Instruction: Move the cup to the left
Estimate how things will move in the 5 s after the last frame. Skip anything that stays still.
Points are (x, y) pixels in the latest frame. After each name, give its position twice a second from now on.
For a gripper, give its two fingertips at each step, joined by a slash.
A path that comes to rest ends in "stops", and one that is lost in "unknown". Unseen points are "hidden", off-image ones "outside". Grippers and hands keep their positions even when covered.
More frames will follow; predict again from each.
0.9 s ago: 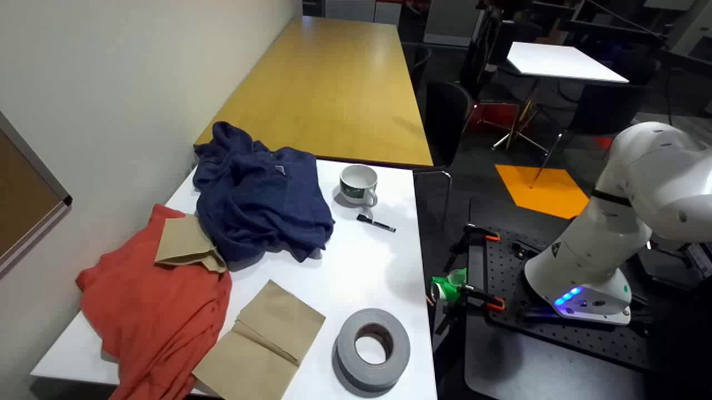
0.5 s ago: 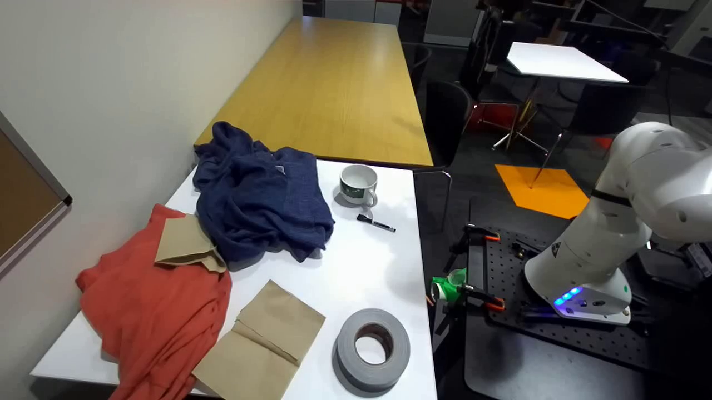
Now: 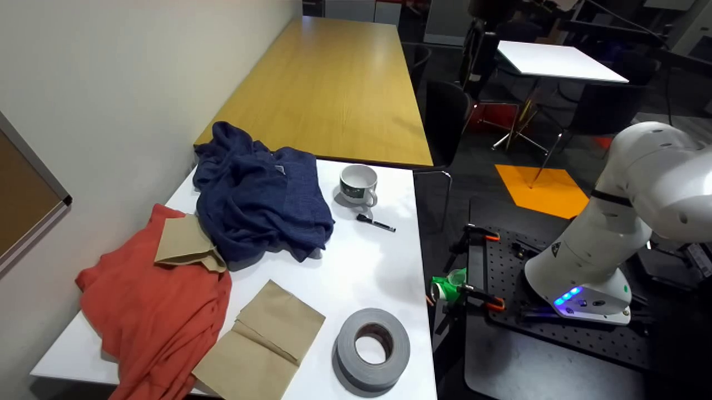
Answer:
gripper: (460, 76)/(466, 91) (413, 113)/(412, 131) (388, 146)/(380, 165) (378, 167)/(368, 185) (372, 165)/(361, 183) (363, 170)/(350, 187) (359, 178)/(344, 193) (355, 185)/(343, 198) (348, 191)/(344, 195) (347, 192)/(345, 193) (342, 191)/(340, 192)

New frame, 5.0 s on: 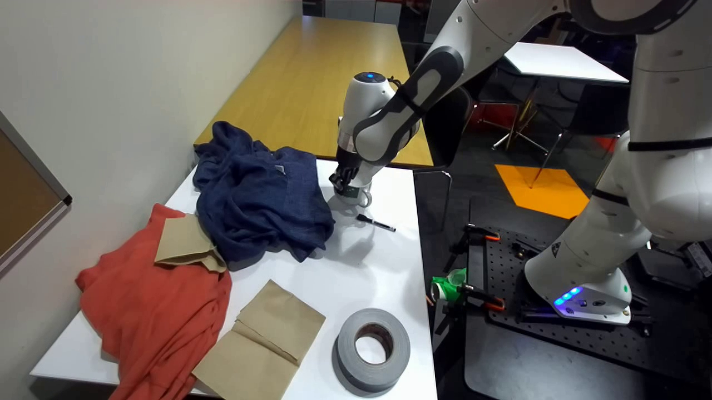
white and green cup: (353, 184) (353, 182) (352, 201) (351, 220) (345, 236) (337, 252) (330, 263) (325, 267) stops
gripper: (342, 191)/(340, 192) (342, 187)/(341, 189) (345, 208)/(344, 210) (348, 231)/(348, 234) (348, 250)/(348, 253) (343, 266)/(345, 269) (339, 281)/(341, 284) (336, 284)/(338, 287) (334, 286)/(336, 289) (333, 285)/(336, 289) (318, 270)/(335, 289)

